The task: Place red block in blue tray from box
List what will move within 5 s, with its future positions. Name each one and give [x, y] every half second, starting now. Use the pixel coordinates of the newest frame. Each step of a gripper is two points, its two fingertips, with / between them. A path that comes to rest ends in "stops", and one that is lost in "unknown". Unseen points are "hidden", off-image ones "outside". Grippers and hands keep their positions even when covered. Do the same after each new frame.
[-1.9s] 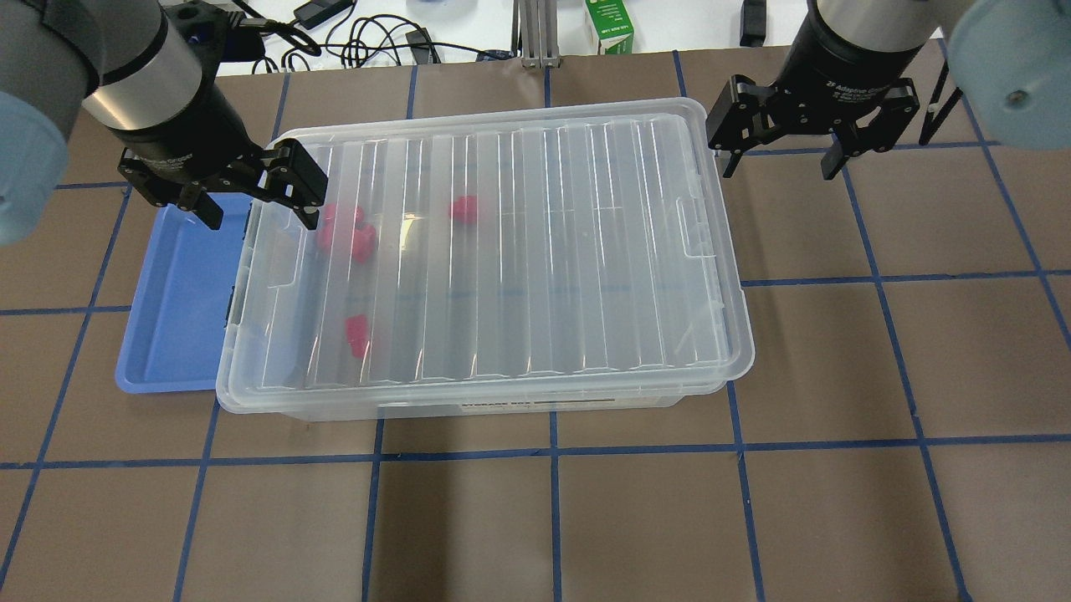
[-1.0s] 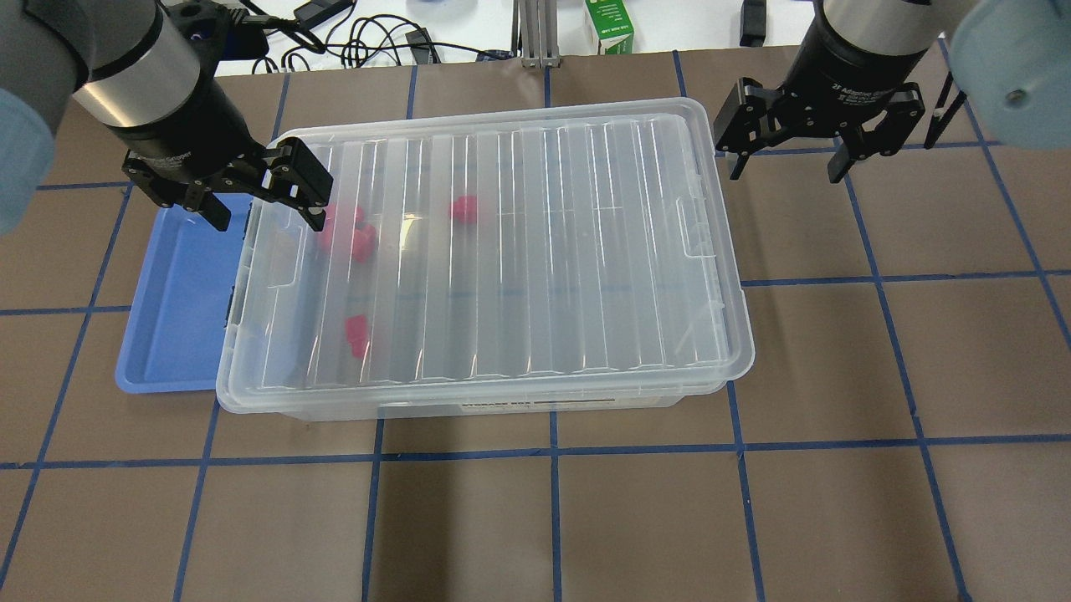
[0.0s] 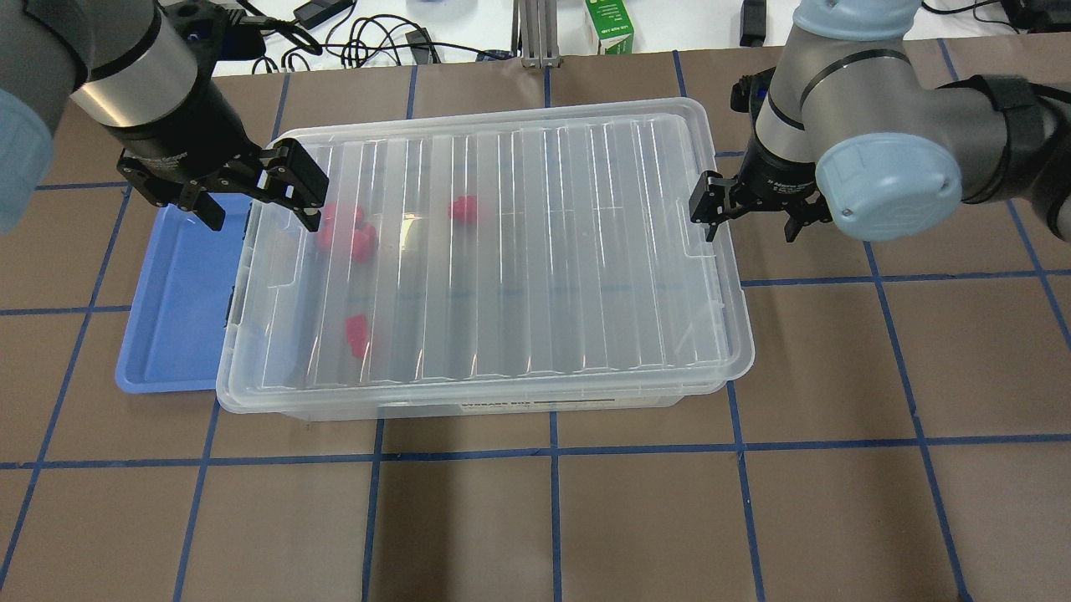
clear plastic box lid: [489, 249] [522, 247] [556, 244] [595, 243] [611, 242] [614, 242] stops
robot's left gripper: [226, 223]/[313, 223] [227, 224]/[314, 224] [228, 223]/[315, 223] [229, 224]/[316, 223] [233, 227]/[319, 227] [246, 230]/[332, 227] [251, 245]/[331, 232] [285, 284]/[354, 258] [302, 310]/[365, 280] [300, 318]/[361, 287] [300, 326]/[361, 296]
robot's right gripper: [714, 232]/[787, 233] [724, 230]/[797, 231] [785, 221]/[858, 220] [830, 216]/[906, 213] [861, 215]/[938, 212] [886, 215]/[964, 211] [890, 198]/[971, 195] [856, 157]/[942, 157] [764, 138]/[857, 142] [742, 145]/[835, 149] [741, 146]/[834, 150]

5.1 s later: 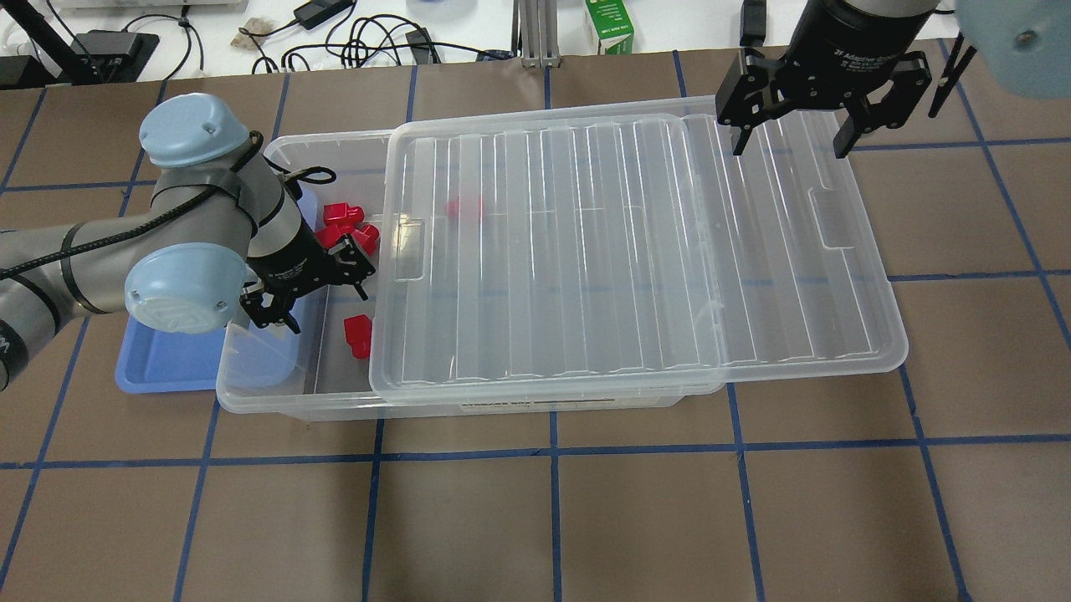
red block: [358, 334] [358, 334] [358, 334] [358, 334] [358, 334] [359, 336] [355, 332] [333, 300] [310, 269] [246, 219] [191, 232]
robot's left gripper: [300, 327]/[361, 297] [306, 337]/[366, 307] [311, 348]/[370, 319] [318, 356]/[375, 328] [325, 364]/[381, 337] [331, 365]/[383, 340] [340, 363]/[383, 342] [349, 349]/[369, 339] [323, 309]/[346, 299] [246, 240]/[272, 233] [176, 246]/[199, 244]

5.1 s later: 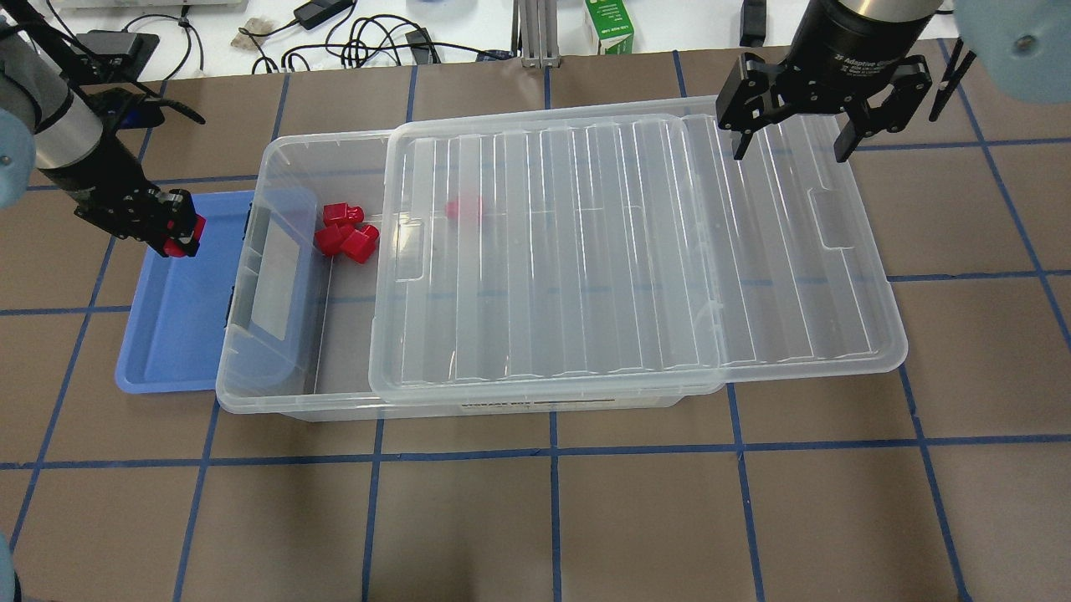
clear plastic box lid: [623, 241] [623, 241] [623, 241] [623, 241] [623, 241] [623, 241] [623, 241] [623, 241] [623, 241] [618, 242] [576, 244]
red block: [182, 234] [190, 268] [204, 290] [211, 303] stops
robot's left gripper: [172, 251]/[195, 250] [180, 285]/[200, 285] [188, 296]/[212, 295] [143, 262]/[205, 254] [177, 186]/[258, 185] [210, 178]/[298, 182] [223, 177]/[308, 172] [201, 191]/[289, 182] stops
robot's right gripper: [741, 150]/[834, 154] [741, 150]/[833, 154] [740, 150]/[833, 154] [740, 150]/[833, 154] [740, 150]/[833, 154] [740, 150]/[832, 154] [781, 143]/[873, 142] [919, 165]/[1008, 163] [892, 219]/[969, 217] [875, 230]/[949, 229] [824, 228]/[894, 231]

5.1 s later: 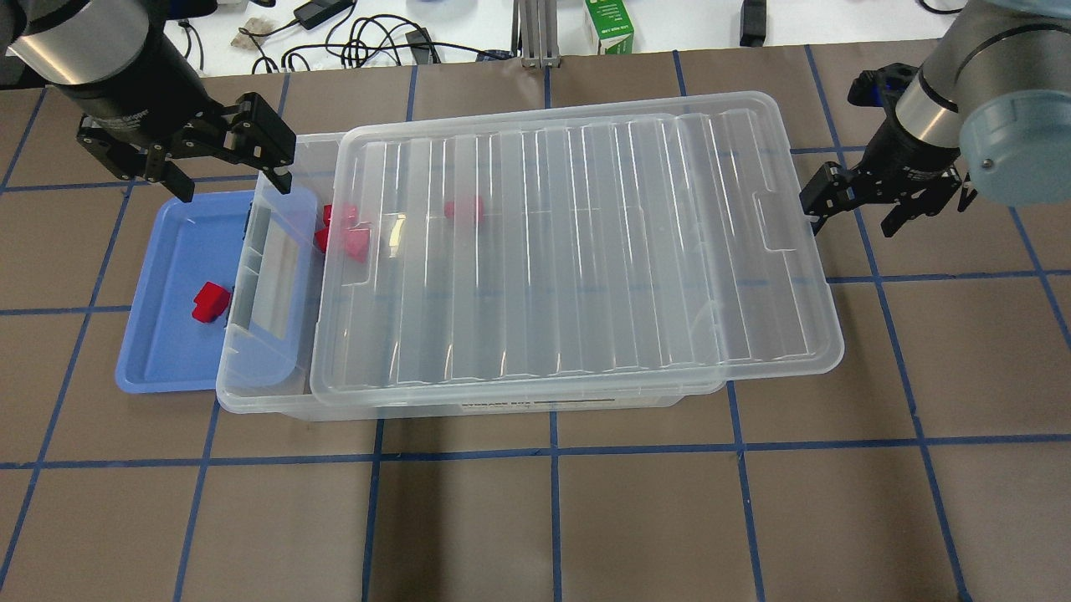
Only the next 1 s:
clear plastic box lid: [567, 244] [515, 249] [503, 248]
robot's right gripper: [814, 228]/[884, 230] [757, 229]/[827, 232] [746, 214]/[818, 215]

